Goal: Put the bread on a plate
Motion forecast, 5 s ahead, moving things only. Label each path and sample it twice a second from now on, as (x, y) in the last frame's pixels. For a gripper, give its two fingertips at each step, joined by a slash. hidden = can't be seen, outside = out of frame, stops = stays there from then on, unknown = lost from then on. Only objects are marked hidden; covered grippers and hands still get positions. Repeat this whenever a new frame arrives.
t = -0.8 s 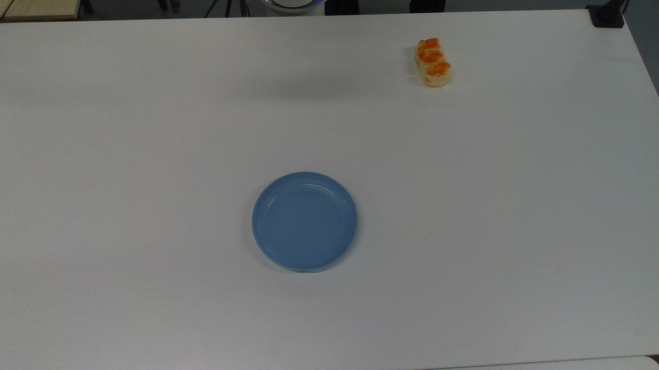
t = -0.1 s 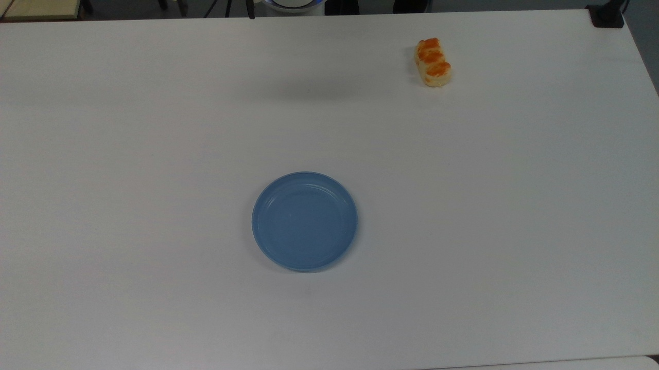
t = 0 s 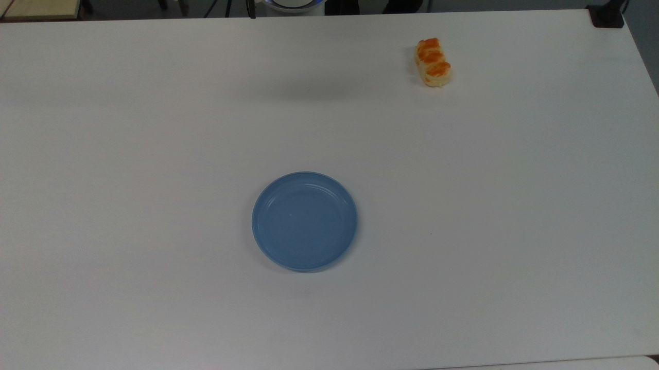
gripper: (191, 14)/(252, 16) (201, 9)/(260, 10) (200, 10)/(260, 11) (203, 13)/(262, 14) (250, 46)/(306, 46) (335, 59)/(384, 57) (389, 52)/(431, 44) (422, 43)/(460, 37) (417, 59)/(454, 55) (417, 62)/(452, 59) (433, 65)/(446, 64)

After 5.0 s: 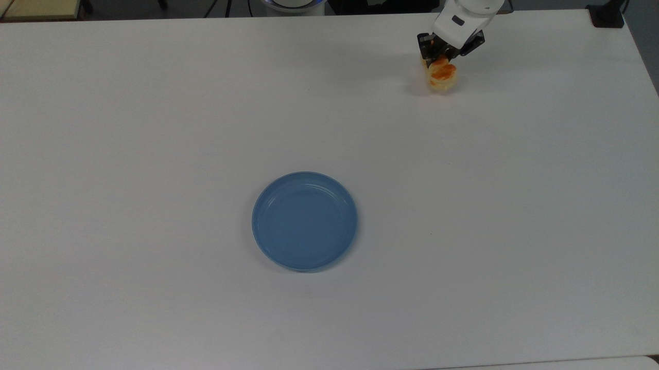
golden bread roll: (439, 69) (397, 79) (333, 92) (308, 141) (292, 188) (300, 212) (308, 225) (315, 230) (308, 232) stops
gripper: (433, 65)/(446, 64) (390, 76)/(407, 75) (323, 89)/(341, 91) (278, 127)/(296, 130) (284, 180)/(301, 183) (294, 202)/(310, 205) (287, 205)/(321, 213) (283, 205)/(320, 214) (263, 183)/(306, 196) (241, 99)/(296, 118) (200, 33)/(261, 48)

